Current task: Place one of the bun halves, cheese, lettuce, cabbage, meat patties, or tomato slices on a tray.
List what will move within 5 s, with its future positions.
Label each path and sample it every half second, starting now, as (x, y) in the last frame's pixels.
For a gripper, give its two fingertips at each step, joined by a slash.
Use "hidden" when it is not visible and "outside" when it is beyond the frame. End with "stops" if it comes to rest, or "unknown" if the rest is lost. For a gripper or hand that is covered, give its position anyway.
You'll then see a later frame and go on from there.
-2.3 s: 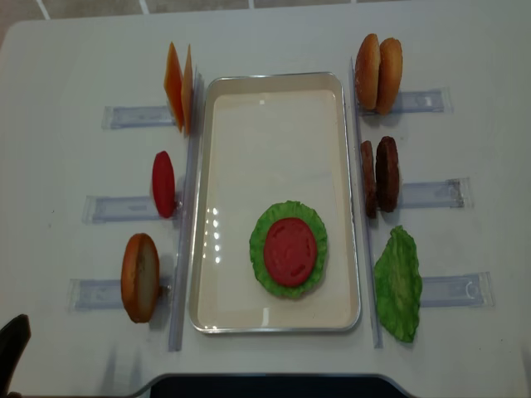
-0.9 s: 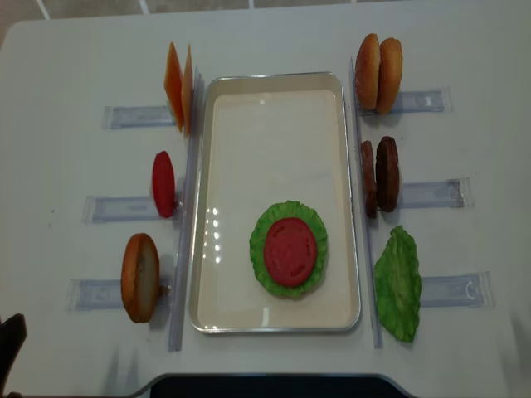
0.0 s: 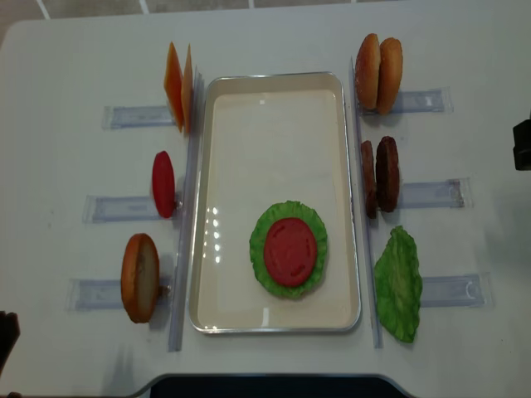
right gripper: (519, 169)/(529, 175) (502, 120)/(529, 123) (480, 91)/(525, 92) (438, 101)/(495, 102) (390, 122)/(446, 122) (365, 140)/(417, 138) (352, 154)/(400, 152) (340, 169)/(383, 166) (338, 173)/(382, 170) (335, 175)/(380, 172) (332, 179)/(380, 176)

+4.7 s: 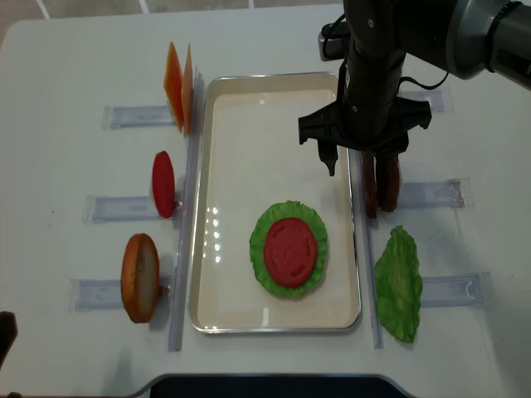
brown meat patty: (368, 179) (368, 179) (368, 179) (370, 179) (371, 176) (371, 160) (368, 133) (363, 176) (287, 191) (270, 217) (259, 236)
right gripper: (332, 176)/(379, 172) (333, 181)/(381, 178) (340, 183)/(381, 178) (353, 182)/(377, 178) (361, 176)/(375, 173) (363, 158)/(375, 156) (363, 126)/(375, 125) (360, 171)/(369, 171) (287, 186)/(297, 190) (269, 213)/(279, 217) (259, 232)/(268, 237)

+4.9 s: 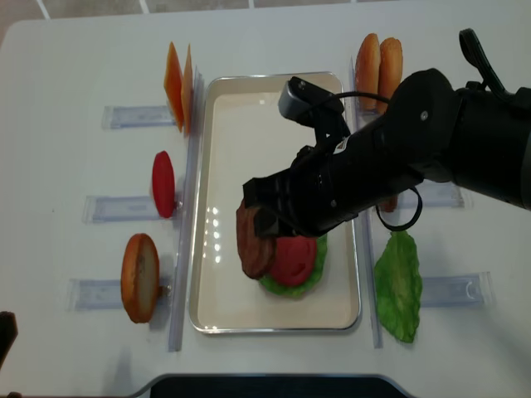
brown meat patty: (256, 237) (269, 231) (272, 234) (274, 239) (274, 240) (274, 240) (274, 240) (274, 240) (276, 240) (279, 242) (283, 244)
right gripper: (256, 234)/(265, 238) (269, 228)/(278, 232) (272, 231)/(281, 236) (274, 237)/(283, 241) (274, 238)/(283, 242) (274, 238)/(283, 242) (273, 238)/(283, 242) (271, 236)/(286, 243) (268, 234)/(295, 242) (271, 228)/(305, 233) (273, 221)/(315, 224)

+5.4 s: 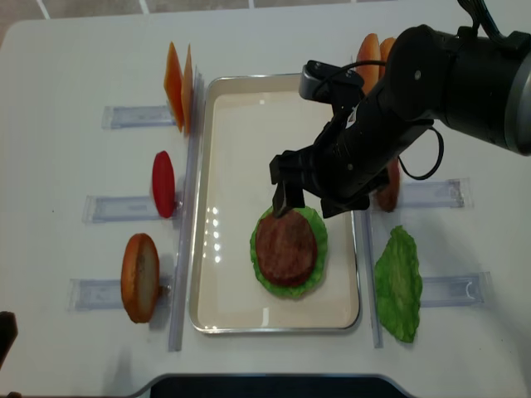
right gripper: (275, 216)/(324, 216) (291, 189)/(342, 187) (314, 153)/(371, 145) (376, 106)/(424, 98) (461, 60)/(493, 55) (509, 35)/(529, 32) outside outside outside outside outside

